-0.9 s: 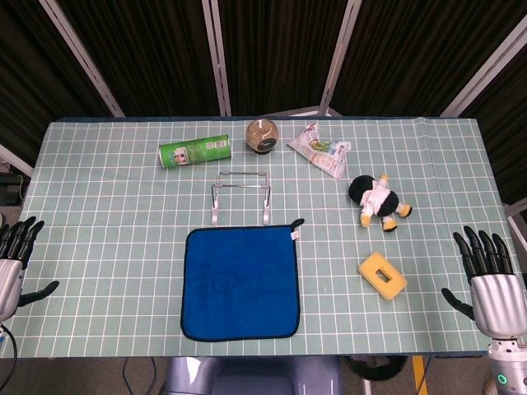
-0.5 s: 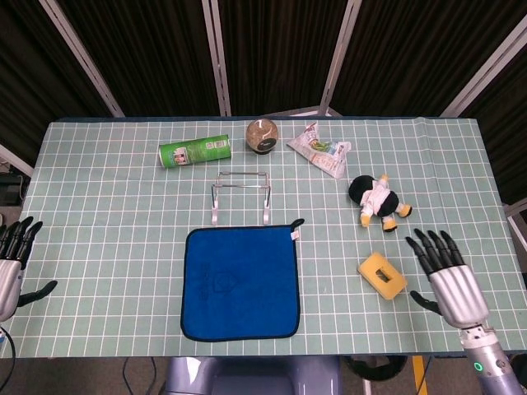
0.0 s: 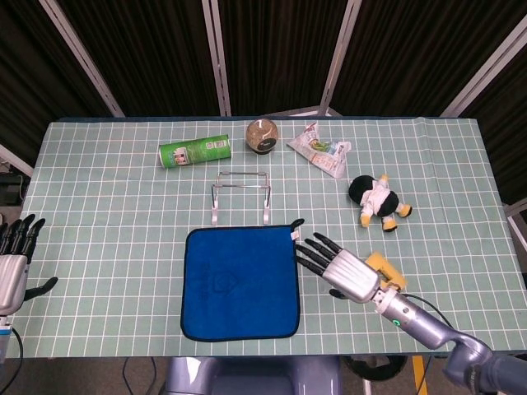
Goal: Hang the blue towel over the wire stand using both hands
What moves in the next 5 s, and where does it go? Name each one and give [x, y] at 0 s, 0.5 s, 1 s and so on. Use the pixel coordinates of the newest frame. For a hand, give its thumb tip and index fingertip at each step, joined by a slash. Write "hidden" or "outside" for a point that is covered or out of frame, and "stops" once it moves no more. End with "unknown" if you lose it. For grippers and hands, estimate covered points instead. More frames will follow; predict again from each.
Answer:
left robot hand: [57, 279]/[44, 220] [55, 279]/[43, 221] [55, 280]/[43, 221] [55, 280]/[43, 221] [56, 280]/[44, 221] [79, 278]/[75, 227] [132, 273]/[146, 241] [164, 279]/[181, 253] [177, 282]/[196, 258] [189, 282]/[206, 259] [197, 277]/[210, 261]
right robot hand: [330, 291]/[296, 258] [303, 283]/[267, 262] [295, 280]/[262, 263] [288, 277]/[256, 262] [281, 276]/[258, 264] [277, 276]/[269, 270] [275, 275]/[267, 268] [274, 275]/[266, 268] [279, 274]/[271, 266] stops

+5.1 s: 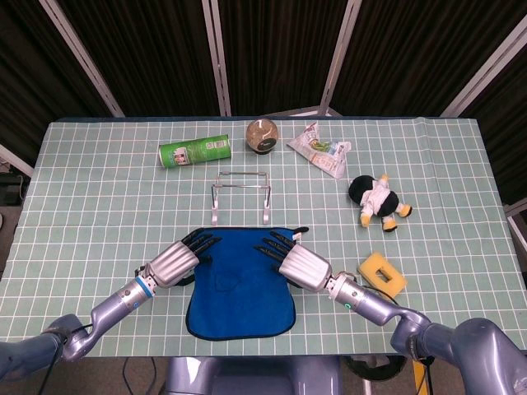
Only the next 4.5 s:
blue towel: [242, 283] [244, 283] [245, 273] [246, 229] [243, 183] [240, 184] [243, 195] [243, 198] stops
left robot hand: [198, 276]/[210, 261] [203, 272]/[207, 266] [203, 259]/[207, 252] [199, 216]/[203, 207] [190, 166]/[193, 156] [179, 167]/[182, 159] [186, 179]/[189, 172] [187, 186]/[190, 169] [167, 199]/[170, 145] [121, 213]/[115, 154]
right robot hand: [282, 276]/[274, 268] [282, 276]/[275, 268] [280, 270]/[273, 262] [287, 221]/[280, 212] [292, 173]/[286, 162] [297, 177]/[291, 166] [299, 184]/[293, 176] [299, 191]/[291, 174] [313, 208]/[299, 157] [364, 228]/[360, 170]

